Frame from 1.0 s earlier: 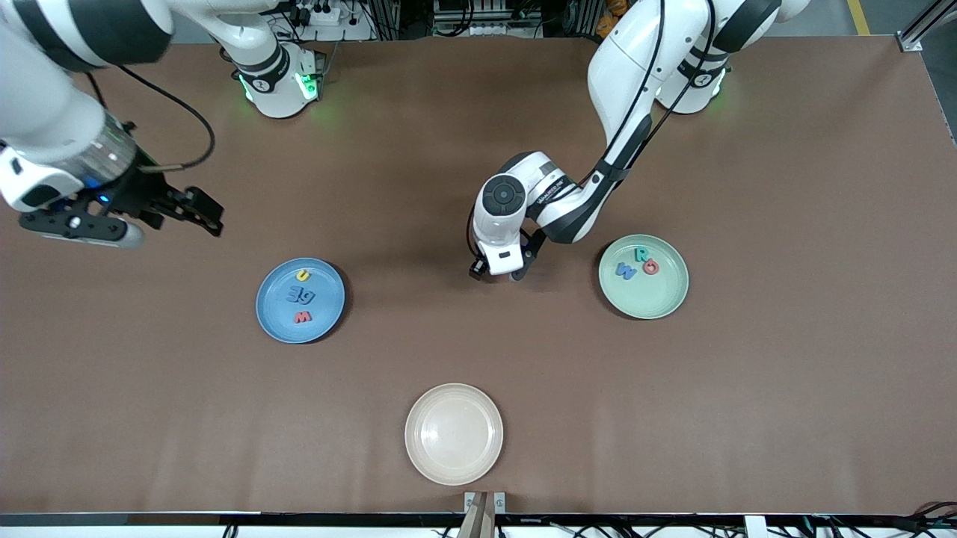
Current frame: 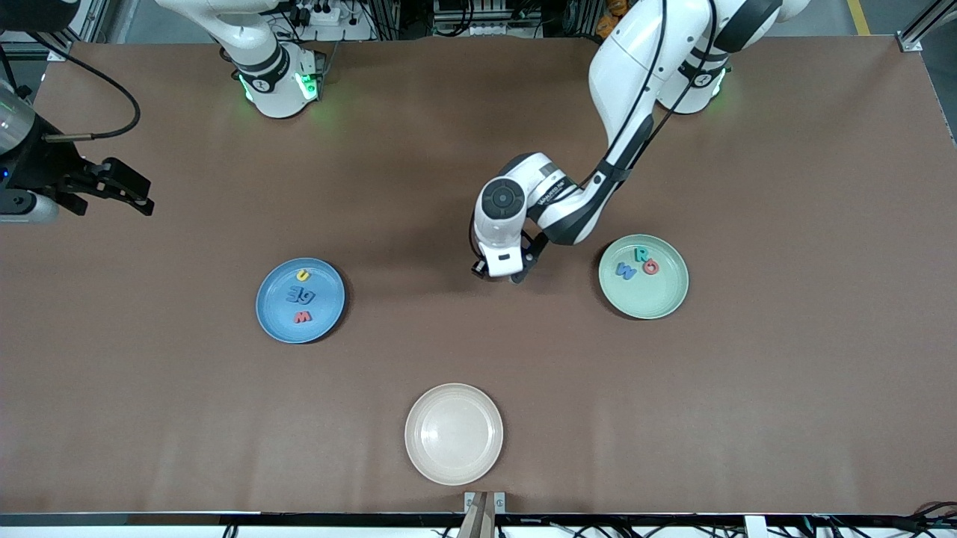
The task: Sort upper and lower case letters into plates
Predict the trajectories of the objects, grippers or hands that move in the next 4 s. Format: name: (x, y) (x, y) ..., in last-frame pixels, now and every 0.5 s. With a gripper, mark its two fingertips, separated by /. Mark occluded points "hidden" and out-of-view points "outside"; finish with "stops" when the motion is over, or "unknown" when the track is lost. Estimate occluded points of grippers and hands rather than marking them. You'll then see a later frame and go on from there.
robot's left gripper: (487, 266)/(495, 254) (513, 272)/(522, 262) (537, 267)/(548, 258) (608, 268)/(622, 263) (636, 270)/(650, 266) (627, 272)/(662, 265) (639, 282)/(684, 273) (670, 283)/(725, 276) (754, 262)/(816, 260)
robot's right gripper: (89, 210)/(150, 210) (86, 206)/(148, 206) (92, 206)/(154, 204) (102, 202)/(164, 199) (104, 194)/(167, 190) (101, 190)/(164, 187) (87, 187)/(151, 185) stops

